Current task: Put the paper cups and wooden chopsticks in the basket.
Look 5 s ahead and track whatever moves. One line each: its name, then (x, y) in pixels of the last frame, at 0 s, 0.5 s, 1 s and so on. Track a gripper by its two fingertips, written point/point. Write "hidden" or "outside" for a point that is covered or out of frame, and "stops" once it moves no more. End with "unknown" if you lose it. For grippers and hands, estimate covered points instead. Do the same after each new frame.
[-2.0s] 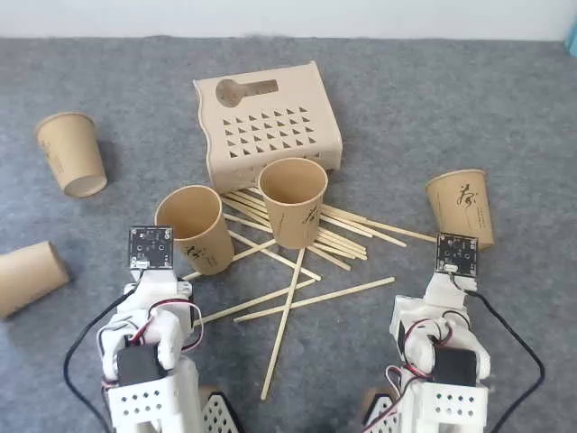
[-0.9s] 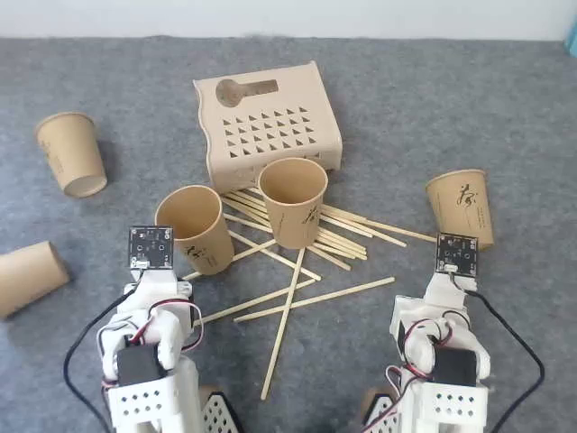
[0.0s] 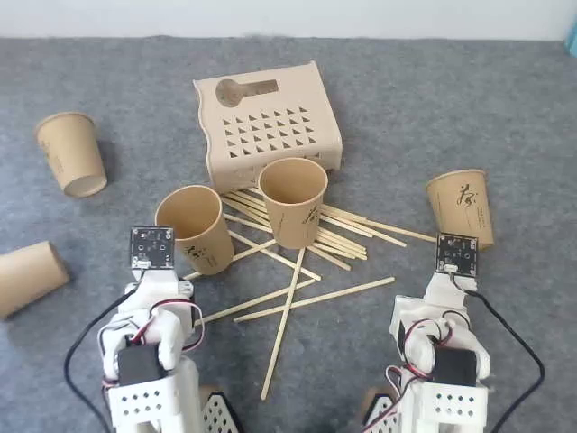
beige perforated plastic basket: (269, 125) (269, 125) (269, 125) (269, 125) (269, 125) (268, 123) (268, 111) (276, 107) stops
left gripper: (163, 287)/(170, 287) (173, 288)/(180, 288) (159, 263)/(166, 263) (129, 209)/(136, 208) (148, 167)/(163, 165) (185, 154)/(224, 142) (209, 134)/(239, 120) (216, 127)/(232, 120) (204, 118)/(217, 112) (196, 109)/(221, 92) (214, 92)/(223, 85)
right gripper: (427, 299)/(435, 300) (416, 298)/(423, 299) (437, 292)/(444, 295) (442, 262)/(449, 262) (461, 238)/(468, 240) (487, 247)/(492, 252) stops

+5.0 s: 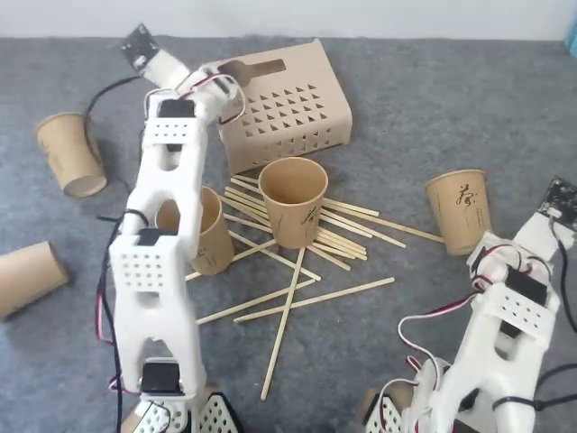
beige perforated plastic basket: (279, 106) (279, 105) (276, 119) (278, 136) (289, 130) (305, 112) (314, 103) (313, 101) (311, 99) (308, 97) (295, 102)
brown paper cup: (293, 202) (293, 202) (296, 206) (303, 212) (305, 212) (300, 209) (298, 207) stops
left gripper: (214, 92)/(223, 85) (214, 87)/(222, 81) (220, 88)/(227, 83) (238, 93)/(245, 89) (254, 89)/(276, 82) (264, 82)/(321, 67) (293, 115)/(356, 124) (309, 135)/(368, 161) (309, 129)/(367, 153) (309, 123)/(367, 145) (312, 115)/(357, 123)

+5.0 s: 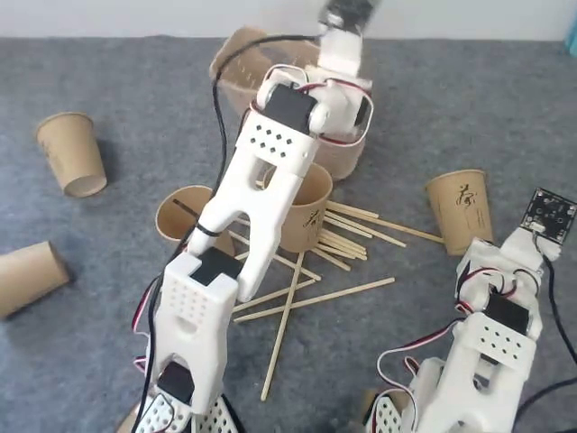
beige perforated plastic basket: (295, 102) (297, 101) (310, 97) (310, 97) (310, 97) (310, 97) (310, 97) (311, 97) (310, 97) (313, 107) (318, 119)
left gripper: (312, 115)/(357, 123) (316, 99)/(377, 90) (320, 77)/(403, 65) (206, 61)/(273, 42) (164, 63)/(224, 48) (174, 62)/(232, 52) (188, 56)/(245, 46) (215, 66)/(269, 57) (235, 74)/(277, 69) (241, 83)/(279, 79) (244, 92)/(280, 88)
right gripper: (482, 256)/(489, 261) (482, 256)/(489, 261) (482, 256)/(489, 261) (484, 254)/(491, 258) (492, 198)/(499, 202) (459, 126)/(466, 129) (404, 79)/(411, 82) (386, 89)/(393, 93) (383, 93)/(390, 96) (387, 98)/(395, 102) (392, 105)/(400, 108)

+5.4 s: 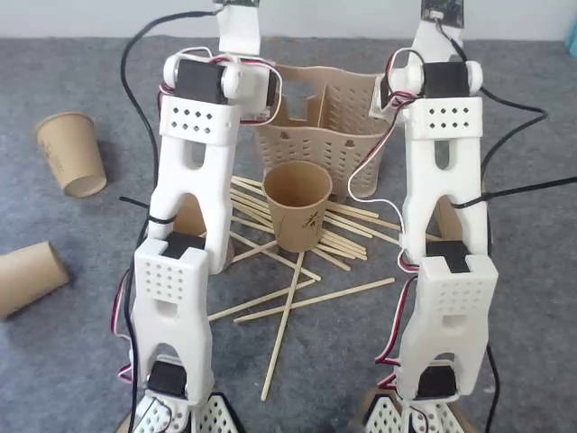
beige perforated plastic basket: (321, 128) (324, 128) (338, 126) stops
brown paper cup: (461, 210) (461, 210) (461, 210) (461, 210) (461, 210) (461, 210) (459, 204) (458, 201) (464, 217) (471, 233) (478, 249)
left gripper: (246, 99)/(280, 96) (241, 95)/(280, 90) (212, 75)/(272, 63) (172, 74)/(237, 57) (160, 146)/(225, 132) (151, 206)/(209, 191) (151, 233)/(189, 218) (154, 237)/(179, 228) stops
right gripper: (396, 110)/(404, 113) (399, 107)/(407, 110) (423, 91)/(431, 94) (459, 91)/(467, 94) (480, 151)/(488, 156) (488, 181)/(499, 189) (473, 167)/(493, 180) (459, 159)/(487, 173) (461, 169)/(486, 181) (466, 198)/(488, 206) (471, 227)/(489, 230)

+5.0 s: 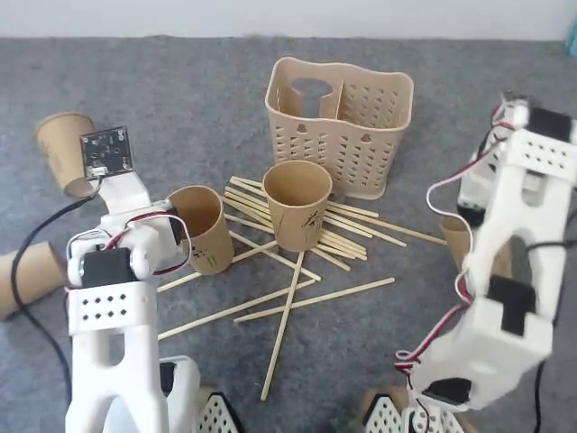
brown paper cup: (478, 249) (498, 272) (508, 281) (504, 281) (495, 204) (485, 126) (434, 55) (390, 62) (387, 86) (385, 95) (384, 95)
right gripper: (471, 227)/(489, 230) (508, 262)/(519, 267) (542, 288)/(549, 293) (529, 290)/(536, 296) (522, 219)/(529, 223) (516, 147)/(522, 151) (464, 78)/(470, 81) (420, 82)/(427, 84) (417, 97)/(425, 100) (424, 96)/(443, 102) (429, 114)/(451, 121)

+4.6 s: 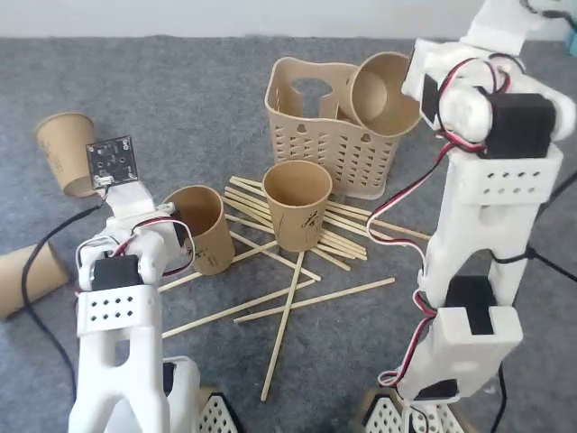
brown paper cup: (384, 95) (384, 95) (384, 95) (383, 95) (380, 92) (385, 85) (388, 80) (384, 86) (373, 101) stops
right gripper: (426, 94)/(449, 100) (430, 119)/(452, 126) (425, 122)/(447, 128) (419, 122)/(440, 127) (411, 111)/(421, 114) (418, 106)/(426, 109) (422, 101)/(429, 104) (418, 97)/(425, 98) (416, 98)/(440, 101) (403, 157)/(435, 159) (361, 184)/(392, 185)

